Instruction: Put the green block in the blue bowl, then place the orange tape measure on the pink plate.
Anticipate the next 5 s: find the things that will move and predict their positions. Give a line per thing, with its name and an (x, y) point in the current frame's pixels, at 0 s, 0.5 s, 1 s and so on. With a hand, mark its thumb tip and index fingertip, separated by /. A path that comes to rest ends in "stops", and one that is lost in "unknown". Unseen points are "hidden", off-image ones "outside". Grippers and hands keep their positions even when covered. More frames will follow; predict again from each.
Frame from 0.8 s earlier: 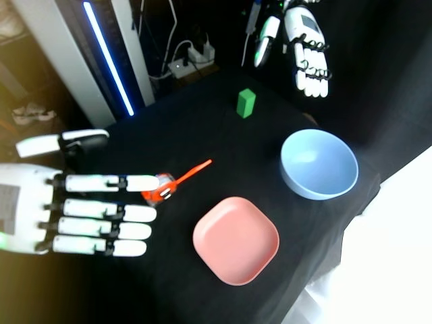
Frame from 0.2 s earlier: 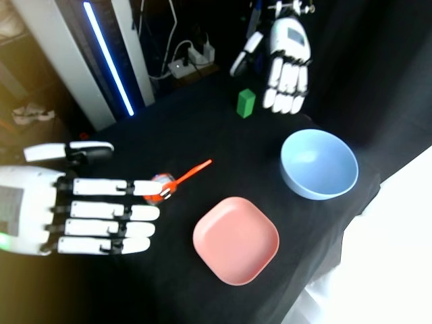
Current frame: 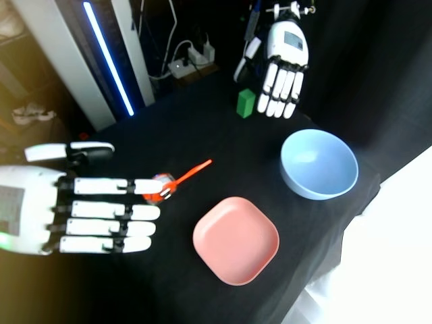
green block: (246, 103) (246, 103) (246, 103) (248, 104) (257, 101) (289, 109) (313, 149) (317, 173) (311, 173) stops
left robot hand: (113, 150)/(163, 186) (113, 153)/(163, 186) (114, 158)/(163, 188) (114, 159)/(163, 188) (114, 160)/(163, 188) (115, 161)/(163, 189) (117, 160)/(166, 187) (122, 153)/(172, 176) (140, 138)/(197, 155) (146, 145)/(204, 162) (142, 165)/(192, 177)
right robot hand: (236, 80)/(261, 111) (241, 90)/(254, 119) (240, 93)/(250, 120) (244, 93)/(251, 115) (253, 88)/(258, 107) (281, 93)/(291, 114) (292, 127)/(320, 152) (272, 117)/(319, 145) (252, 85)/(296, 99) (242, 76)/(283, 90) (239, 78)/(278, 94)

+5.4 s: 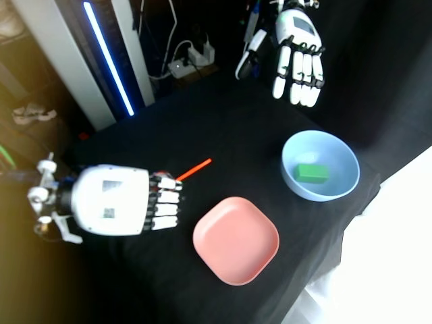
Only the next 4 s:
orange tape measure: (161, 186) (158, 188) (179, 186) (203, 197) (226, 211) (241, 220) stops
left robot hand: (140, 180)/(182, 186) (139, 182)/(180, 188) (156, 180)/(205, 186) (184, 187)/(235, 200) (213, 195)/(264, 219) (228, 189)/(286, 220) (187, 150)/(251, 182) (106, 90)/(144, 126) (67, 54)/(80, 99)
right robot hand: (238, 78)/(277, 97) (238, 79)/(277, 100) (239, 78)/(280, 100) (239, 79)/(280, 100) (239, 80)/(279, 101) (240, 80)/(280, 101) (243, 73)/(286, 84) (244, 49)/(302, 54) (243, 30)/(317, 45)

